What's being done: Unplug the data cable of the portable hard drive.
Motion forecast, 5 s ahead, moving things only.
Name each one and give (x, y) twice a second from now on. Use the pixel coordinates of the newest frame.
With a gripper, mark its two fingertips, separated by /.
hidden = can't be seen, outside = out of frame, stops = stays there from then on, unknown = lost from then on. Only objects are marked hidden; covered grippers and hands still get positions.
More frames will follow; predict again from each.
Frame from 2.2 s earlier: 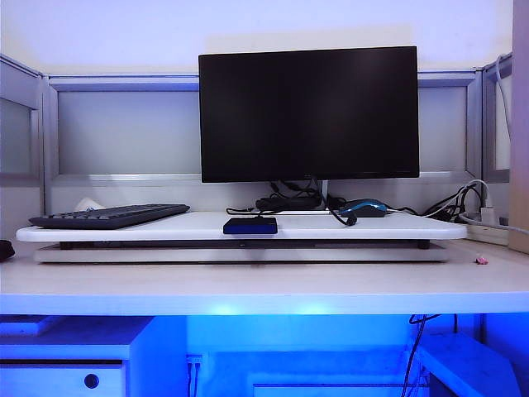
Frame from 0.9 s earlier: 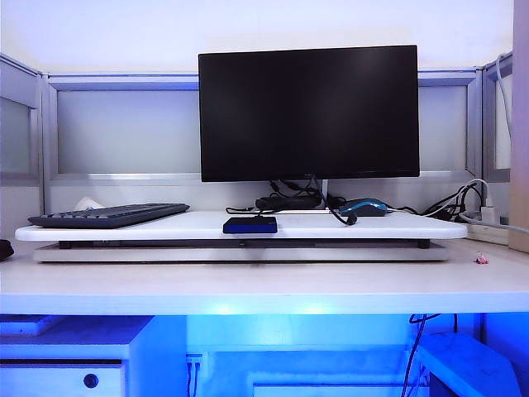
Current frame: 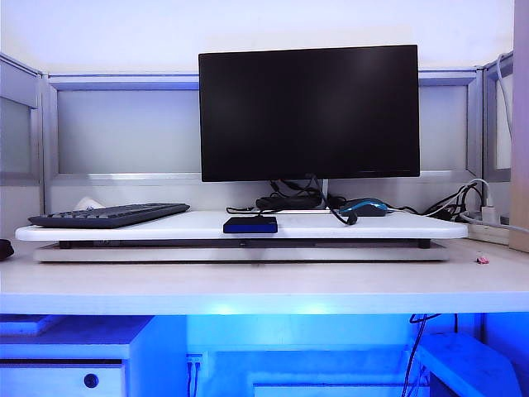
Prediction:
black portable hard drive: (250, 225) (250, 225) (250, 225) (250, 225) (250, 225) (251, 224) (259, 218) (273, 204) (285, 162) (285, 152) (284, 152)
black data cable: (312, 198) (312, 198) (312, 198) (312, 198) (312, 198) (314, 198) (322, 195) (337, 189) (355, 179) stops
robot's left gripper: outside (69, 116)/(78, 33) (146, 185)/(157, 124) (181, 235)/(193, 178) (216, 253)/(227, 201) (235, 241)/(244, 190) (246, 226)/(249, 211) (259, 210)/(260, 205) (269, 168)/(269, 163) (271, 155)/(271, 150) (269, 155)/(269, 150)
robot's right gripper: outside outside (443, 8)/(497, 37) (422, 51)/(475, 75) (412, 57)/(463, 79) (409, 75)/(459, 95) (405, 63)/(454, 85) (354, 45)/(390, 77) (297, 110)/(324, 141) (292, 119)/(308, 138) (292, 130)/(295, 134)

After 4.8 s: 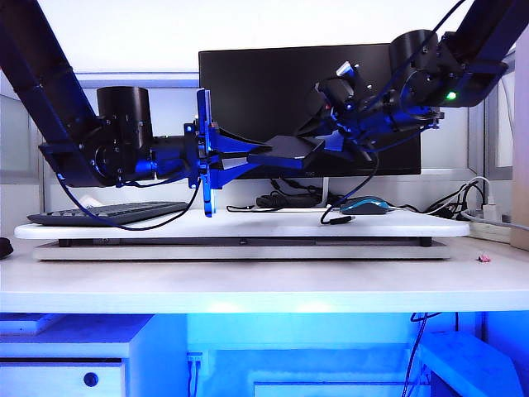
black portable hard drive: (286, 152) (281, 152) (273, 164) (244, 199) (227, 220) stops
black data cable: (354, 178) (353, 177) (365, 178) (375, 193) (377, 213) (376, 217) stops
robot's left gripper: (271, 155)/(271, 150) (268, 155)/(268, 150) (273, 162)/(272, 157) (229, 186)/(231, 181) (203, 187)/(211, 167) (201, 169)/(218, 132) (173, 90)/(203, 76) (130, 26)/(168, 19) outside outside outside
robot's right gripper: (293, 127)/(304, 140) (292, 130)/(294, 133) (332, 119)/(334, 120) (339, 159)/(343, 162) (338, 167)/(371, 191) (332, 145)/(363, 169) (340, 89)/(376, 105) (357, 5)/(396, 22) outside outside outside

